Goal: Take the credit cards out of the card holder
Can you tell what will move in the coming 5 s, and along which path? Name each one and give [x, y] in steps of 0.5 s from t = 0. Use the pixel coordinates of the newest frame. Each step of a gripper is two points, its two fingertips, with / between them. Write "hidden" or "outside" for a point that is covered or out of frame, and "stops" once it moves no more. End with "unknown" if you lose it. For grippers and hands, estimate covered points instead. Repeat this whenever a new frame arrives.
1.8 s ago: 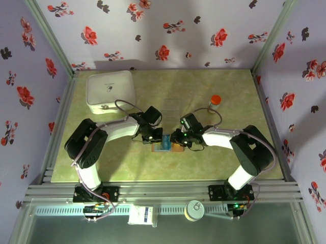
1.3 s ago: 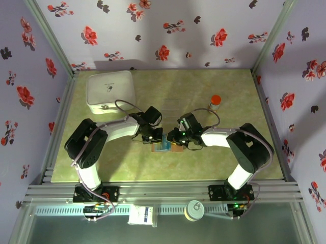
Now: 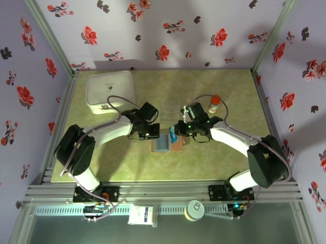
blue credit card: [174, 135] [176, 124] [174, 116] [173, 117] [172, 117] stops
robot's left gripper: [157, 137]/[157, 137] [147, 140]/[147, 140] [142, 142]/[142, 142] [137, 139]/[137, 139] [135, 139]/[135, 139] [135, 141]/[136, 141] [138, 139]/[138, 139] [140, 137]/[141, 137] [148, 140]/[149, 140] [152, 141]/[152, 141] [152, 144]/[153, 144]
robot's right gripper: [175, 131]/[176, 131] [176, 121]/[176, 121] [173, 115]/[173, 115] [169, 110]/[169, 110] [169, 114]/[169, 113] [169, 118]/[169, 117] [169, 119]/[170, 116] [171, 114]/[172, 110] [172, 119]/[175, 118] [163, 129]/[166, 129] [160, 133]/[166, 134]

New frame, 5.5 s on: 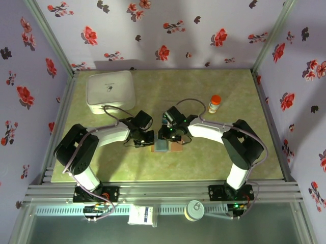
robot's left gripper: [152, 144]/[152, 144] [152, 144]/[152, 144] [152, 144]/[152, 144] [152, 144]/[152, 144] [153, 140]/[156, 139] [159, 140]/[163, 138] [159, 142]/[162, 140] [160, 141]/[163, 140] [169, 140]/[174, 138] [172, 141]/[180, 138] [172, 140]/[181, 137]
robot's right gripper: [160, 138]/[165, 139] [161, 139]/[165, 140] [162, 141]/[166, 141] [166, 142]/[169, 142] [167, 143]/[169, 143] [167, 143]/[169, 143] [167, 143]/[170, 144] [169, 140]/[172, 141] [179, 142]/[182, 142] [183, 145]/[188, 146] [183, 145]/[188, 146]

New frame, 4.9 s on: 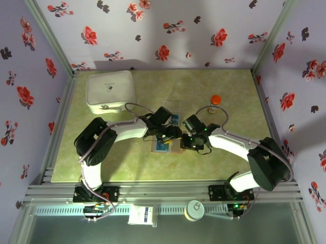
robot's left gripper: [172, 140]/[181, 137] [166, 134]/[175, 130] [156, 134]/[164, 130] [153, 139]/[158, 137] [151, 143]/[156, 141] [152, 142]/[155, 141] [152, 142]/[155, 141] [152, 142]/[155, 141] [152, 142]/[154, 141] [153, 141]/[155, 140] [157, 141]/[157, 140]
robot's right gripper: [183, 145]/[189, 146] [180, 145]/[185, 146] [177, 141]/[182, 142] [177, 139]/[181, 140] [173, 138]/[177, 139] [166, 139]/[170, 140] [163, 140]/[166, 141] [164, 141]/[167, 142] [166, 141]/[169, 141] stops

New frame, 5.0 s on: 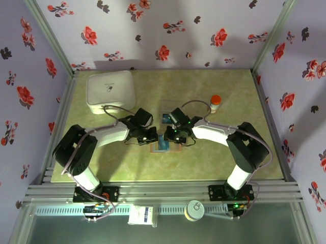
blue credit card: [164, 142] [164, 142] [163, 142] [163, 142] [163, 142] [167, 141] [172, 137] [173, 128] [172, 122] [171, 117] [171, 115]
robot's left gripper: [157, 140]/[157, 140] [157, 142]/[157, 142] [157, 142]/[157, 142] [157, 142]/[157, 142] [157, 142]/[157, 142] [157, 142]/[157, 142] [156, 142]/[156, 142] [154, 139]/[155, 139] [151, 142]/[151, 142] [150, 144]/[151, 144] [149, 144]/[149, 143]
robot's right gripper: [166, 139]/[170, 140] [166, 138]/[170, 139] [167, 141]/[171, 142] [165, 140]/[168, 141] [166, 140]/[167, 140] [171, 138]/[172, 139] [174, 134]/[175, 134] [174, 125]/[175, 125] [174, 114]/[174, 113] [172, 110]/[172, 110] [170, 113]/[170, 113]

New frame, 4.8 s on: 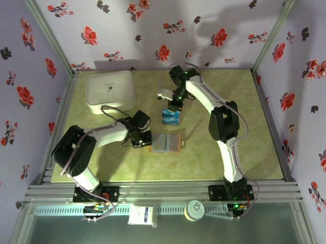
robot's left gripper: [149, 144]/[150, 144] [147, 142]/[148, 142] [148, 140]/[148, 140] [149, 138]/[150, 137] [148, 140]/[148, 140] [150, 140]/[150, 140] stops
robot's right gripper: [170, 111]/[170, 111] [170, 116]/[171, 113] [171, 113]/[172, 110] [165, 119]/[168, 118] [161, 129]/[165, 129] [160, 135]/[164, 136] [159, 138]/[164, 140] [160, 140]/[164, 141] [162, 141]/[166, 143] [163, 142]/[167, 143] [160, 140]/[164, 141]

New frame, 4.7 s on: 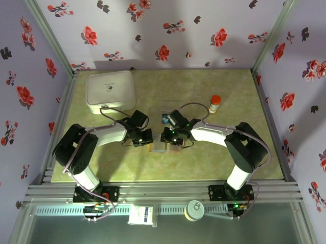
robot's left gripper: [151, 142]/[151, 142] [151, 142]/[151, 142] [151, 142]/[151, 142] [151, 140]/[152, 140] [156, 138]/[160, 136] [158, 140]/[161, 139] [158, 141]/[161, 139] [156, 141]/[159, 139] [158, 140]/[161, 138] [162, 139]/[166, 137] [171, 140]/[177, 137]
robot's right gripper: [163, 140]/[166, 141] [161, 142]/[165, 143] [163, 142]/[167, 144] [164, 143]/[168, 144] [164, 143]/[168, 144] [165, 143]/[168, 144] [166, 144]/[169, 145] [168, 146]/[169, 146] [168, 146]/[169, 146] [170, 142]/[173, 143] [185, 139]/[189, 140]

